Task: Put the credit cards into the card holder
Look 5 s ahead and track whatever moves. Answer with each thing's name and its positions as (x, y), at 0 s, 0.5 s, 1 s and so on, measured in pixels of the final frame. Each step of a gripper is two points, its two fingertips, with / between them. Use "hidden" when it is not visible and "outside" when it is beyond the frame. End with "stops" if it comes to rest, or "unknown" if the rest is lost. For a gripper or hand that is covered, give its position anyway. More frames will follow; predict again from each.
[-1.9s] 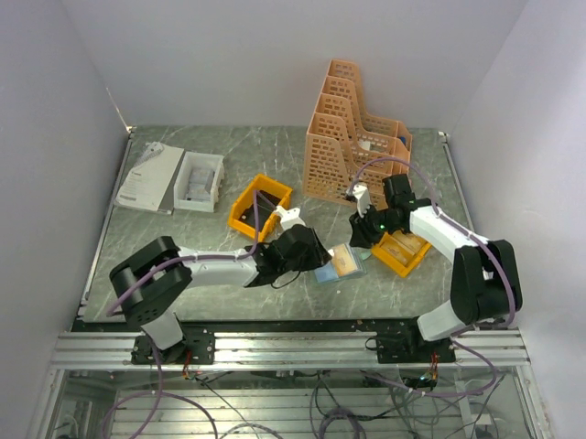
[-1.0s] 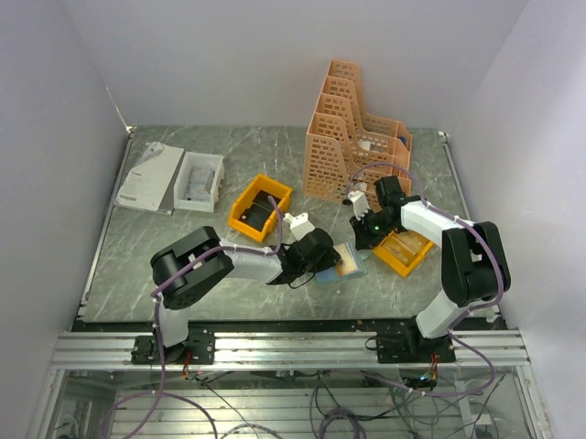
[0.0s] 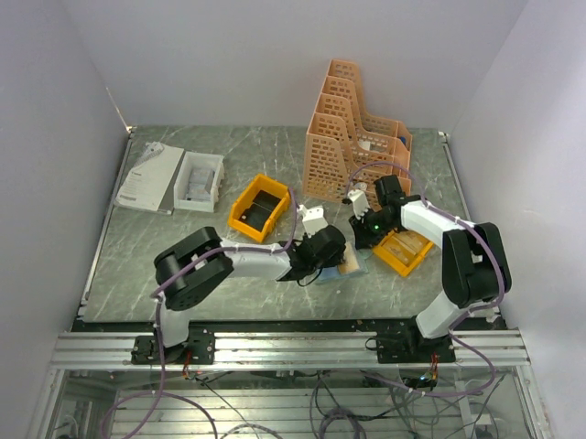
green card holder: (338, 262) (338, 262) (338, 262) (338, 262) (339, 262) (323, 265) (310, 268) (316, 267) (318, 267) stops
robot's left gripper: (332, 255)/(343, 253) (295, 259)/(318, 260) (296, 268)/(316, 265) (303, 273)/(319, 269) (320, 266)/(325, 265) (307, 263)/(307, 263) (295, 265)/(297, 266) (311, 264)/(319, 266) (319, 268)/(325, 269) (321, 266)/(324, 266) (323, 265)/(326, 265)
robot's right gripper: (356, 247)/(358, 245) (353, 239)/(355, 235) (349, 254)/(354, 245) (352, 254)/(356, 248) (352, 254)/(356, 249) (349, 250)/(353, 243) (343, 250)/(347, 243) (337, 257)/(339, 255) (338, 253)/(342, 248) (336, 254)/(339, 249) (336, 255)/(338, 251)

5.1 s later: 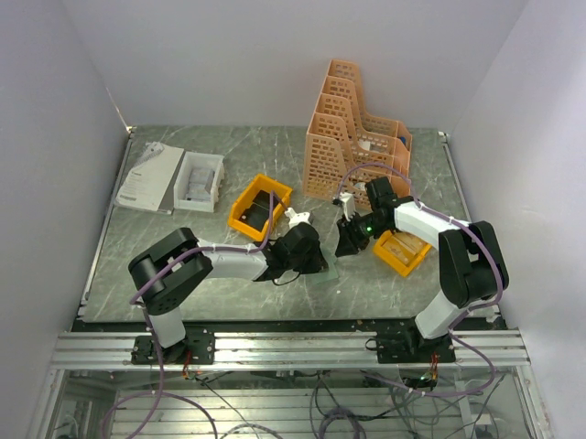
green card holder: (321, 266) (321, 266) (321, 266) (321, 265) (330, 262) stops
robot's left gripper: (323, 265)/(326, 265) (323, 266)/(326, 265) (320, 260)/(327, 260) (313, 255)/(315, 255) (321, 258)/(322, 258) (323, 258)/(323, 258) (323, 259)/(323, 258) (324, 259)/(324, 259) (322, 259)/(323, 259) (323, 272)/(323, 272) (330, 270)/(330, 270)
robot's right gripper: (336, 254)/(338, 251) (337, 252)/(338, 251) (338, 252)/(338, 252) (338, 250)/(338, 249) (336, 240)/(336, 240) (335, 252)/(335, 251) (335, 256)/(336, 255) stops

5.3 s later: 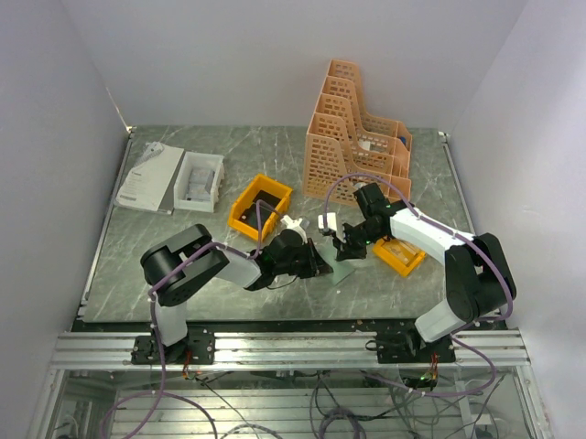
robot's left gripper: (331, 270)/(331, 270) (331, 269)/(331, 269) (331, 269)/(331, 269) (331, 269)/(331, 269) (329, 269)/(329, 269) (327, 270)/(327, 270) (327, 268)/(327, 268) (330, 253)/(330, 253) stops
robot's right gripper: (337, 260)/(337, 259) (337, 261)/(337, 260) (337, 263)/(337, 262) (335, 264)/(335, 263) (332, 266)/(332, 264) (333, 273)/(332, 268) (342, 265)/(342, 250) (342, 263)/(343, 251) (341, 257)/(342, 249) stops

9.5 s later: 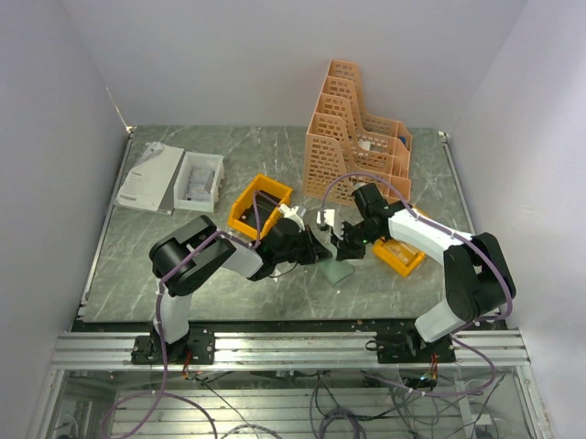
robot's left gripper: (330, 255)/(330, 255) (330, 255)/(330, 255) (330, 256)/(330, 256) (330, 256)/(330, 256) (329, 256)/(329, 256) (320, 255)/(321, 255) (311, 277)/(312, 277) (343, 273)/(343, 273) (327, 262)/(330, 262) (329, 256)/(329, 256) (329, 255)/(329, 255)
robot's right gripper: (337, 259)/(337, 258) (336, 260)/(336, 260) (334, 262)/(334, 261) (328, 269)/(328, 268) (329, 269)/(329, 268) (330, 277)/(329, 272) (338, 259)/(339, 247) (351, 250)/(353, 243) (348, 255)/(344, 242) (343, 248)/(340, 239) (340, 252)/(338, 245)

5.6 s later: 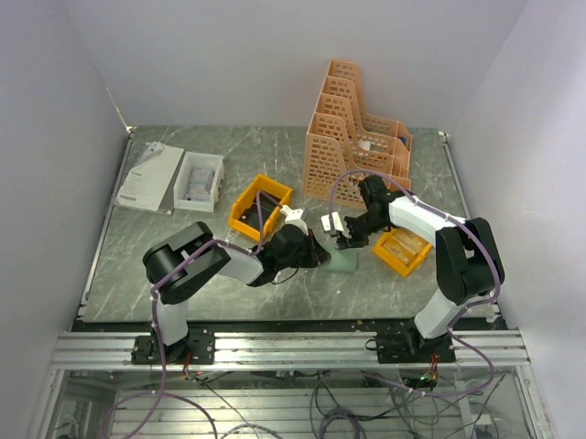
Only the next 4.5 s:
robot's right gripper: (338, 249)/(337, 244) (338, 248)/(338, 247) (339, 246)/(339, 246) (342, 255)/(342, 254) (342, 255)/(342, 254) (341, 255)/(341, 254) (342, 256)/(341, 255) stops

